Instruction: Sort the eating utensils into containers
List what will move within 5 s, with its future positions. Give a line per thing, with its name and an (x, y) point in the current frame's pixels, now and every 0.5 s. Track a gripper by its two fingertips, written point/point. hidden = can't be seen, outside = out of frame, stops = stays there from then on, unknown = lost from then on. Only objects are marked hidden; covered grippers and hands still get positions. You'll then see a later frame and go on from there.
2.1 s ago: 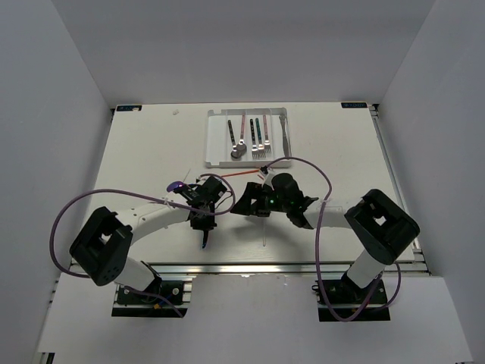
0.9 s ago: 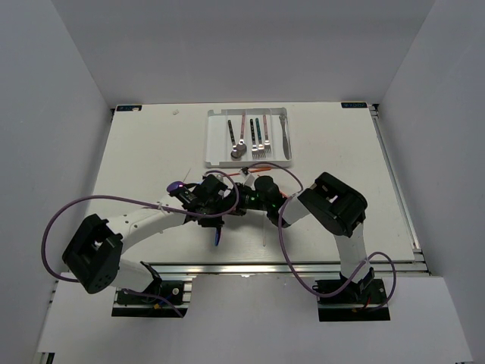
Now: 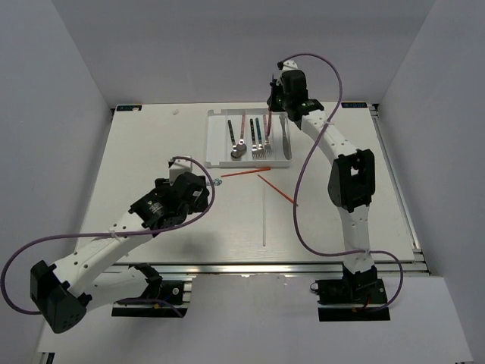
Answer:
iridescent knife: (271, 106) (283, 125) (277, 136) stops
purple iridescent spoon: (193, 185) (193, 185) (193, 185) (193, 185) (193, 185) (193, 184) (193, 182) (193, 184) (193, 183) (191, 180) (189, 170)
robot's left gripper: (174, 200)/(201, 199) (181, 200)/(207, 200) (183, 201)/(210, 201) (165, 184)/(190, 176) (176, 180)/(194, 164) (186, 196)/(199, 183) (188, 191)/(200, 178) (186, 189)/(199, 174) (186, 190)/(195, 178) (186, 188)/(187, 187) (184, 173)/(185, 172)
robot's right gripper: (268, 103)/(268, 103) (282, 119)/(282, 119) (274, 117)/(290, 116) (267, 159)/(284, 154) (274, 177)/(292, 174) (274, 187)/(291, 184) (272, 186)/(288, 182) stops

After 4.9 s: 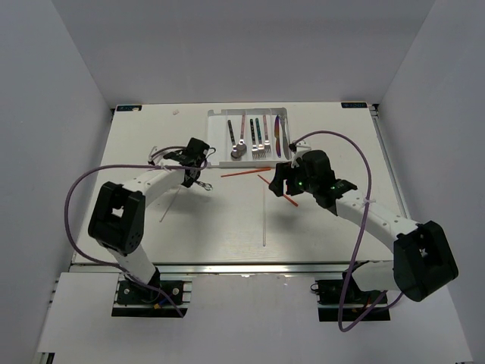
purple iridescent spoon: (189, 177) (219, 139) (239, 125) (236, 133) (233, 136) stops
orange chopstick: (278, 190) (278, 190) (278, 190) (278, 190) (278, 190) (278, 190) (279, 189) (277, 185) (271, 178) (248, 171) (234, 147)
robot's left gripper: (185, 177)/(185, 177) (221, 122)/(221, 122) (242, 131)/(243, 131) (233, 127)/(234, 127) (229, 126)/(244, 124) (207, 127)/(229, 121) (197, 166)/(219, 162) (194, 167)/(217, 164) (217, 171)/(234, 166) (237, 168)/(251, 165) (248, 161)/(248, 161)
robot's right gripper: (270, 186)/(285, 182) (281, 174)/(299, 172) (285, 173)/(303, 171) (284, 175)/(302, 173) (282, 181)/(299, 177) (276, 203)/(288, 197) (284, 200)/(292, 196) (290, 197)/(290, 197) (276, 187)/(276, 187) (252, 181)/(252, 181) (243, 180)/(245, 179)

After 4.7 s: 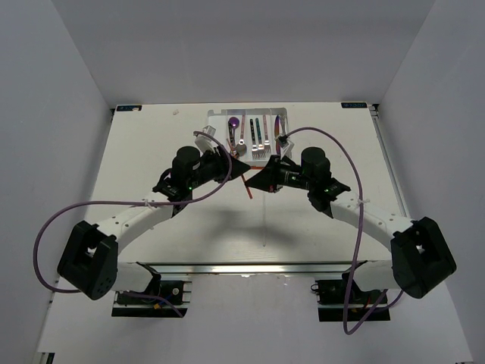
orange chopstick: (239, 169) (229, 125) (207, 133) (216, 136) (224, 142) stops
white chopstick: (264, 215) (264, 215) (264, 215) (264, 215) (264, 215) (264, 215) (259, 212) (246, 201) (239, 190) (231, 165) (208, 133)
robot's left gripper: (244, 167)/(249, 166) (234, 125)/(234, 125) (210, 135)/(210, 135) (216, 132)/(221, 132) (201, 132)/(221, 127) (169, 140)/(193, 133) (187, 168)/(208, 163) (227, 187)/(238, 185) (240, 184)/(242, 184) (237, 127)/(238, 127) (209, 121)/(209, 121)
robot's right gripper: (245, 182)/(245, 182) (248, 178)/(263, 177) (267, 189)/(287, 186) (267, 198)/(287, 195) (255, 206)/(278, 204) (262, 217)/(267, 217) (263, 220)/(263, 220) (247, 205)/(247, 205) (238, 199)/(238, 199) (249, 189)/(269, 187) (266, 195)/(289, 193)

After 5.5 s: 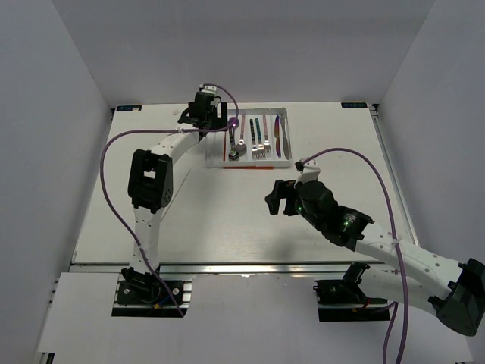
white chopstick: (175, 196) (175, 196) (175, 196) (180, 196) (192, 195) (215, 186) (222, 163) (219, 142) (217, 127) (217, 133) (216, 139)
robot's left gripper: (201, 124)/(222, 124) (167, 148)/(191, 148) (166, 203)/(187, 203) (179, 203)/(180, 203) (188, 206)/(188, 206) (220, 192)/(220, 192) (231, 181)/(231, 181) (205, 163)/(224, 154) (168, 159)/(193, 150) (167, 169)/(193, 162) (168, 168)/(193, 162)
robot's right gripper: (266, 197)/(289, 194) (263, 200)/(285, 193) (259, 211)/(277, 200) (260, 212)/(279, 201) (252, 214)/(269, 204) (228, 212)/(241, 207) (222, 202)/(231, 197) (222, 175)/(223, 175) (215, 145)/(216, 145) (217, 149)/(218, 149) (211, 146)/(221, 147)

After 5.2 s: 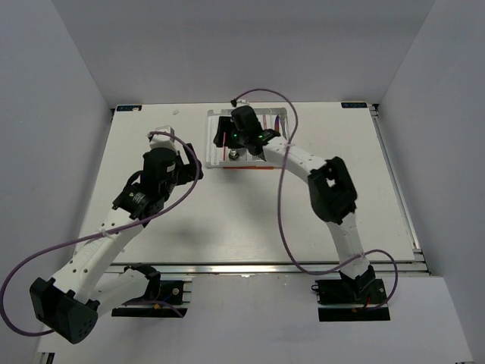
orange chopstick: (249, 168) (249, 168) (249, 168) hidden hidden hidden (249, 168) (249, 168) (249, 170) (249, 177) (248, 207)
robot's left gripper: (174, 167)/(200, 163) (218, 177)/(241, 178) (230, 172)/(253, 170) (255, 173)/(268, 190) (260, 170)/(267, 190) (262, 165)/(267, 185) (262, 167)/(267, 186) (260, 166)/(265, 186) (262, 169)/(266, 187) (261, 179)/(266, 197) (266, 187)/(268, 194)
robot's right gripper: (216, 140)/(230, 141) (279, 176)/(299, 177) (295, 183)/(315, 191) (327, 172)/(345, 184) (323, 172)/(342, 183) (318, 175)/(337, 184) (316, 174)/(333, 182) (314, 173)/(332, 181) stops

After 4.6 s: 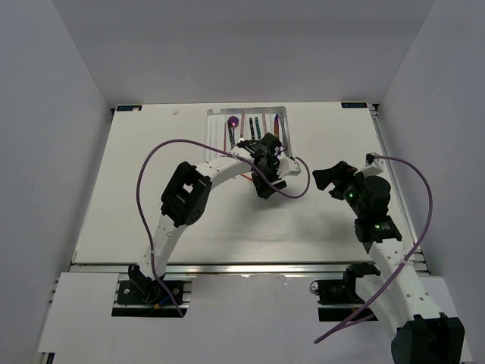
orange chopstick: (249, 178) (248, 215) (246, 238) (245, 248) (245, 248) (245, 248) (245, 248) (245, 248) (245, 248) hidden hidden
robot's left gripper: (263, 182)/(267, 198) (267, 188)/(268, 193) (271, 191)/(271, 191) (253, 174)/(270, 188) (230, 185)/(254, 192) (234, 233)/(249, 238) (238, 247)/(251, 251) (238, 251)/(247, 254) (246, 252)/(246, 252) (239, 234)/(239, 234) (222, 144)/(222, 144)
robot's right gripper: (315, 171)/(332, 178) (314, 171)/(332, 178) (315, 171)/(332, 177) (308, 181)/(326, 187) (307, 188)/(325, 194) stops

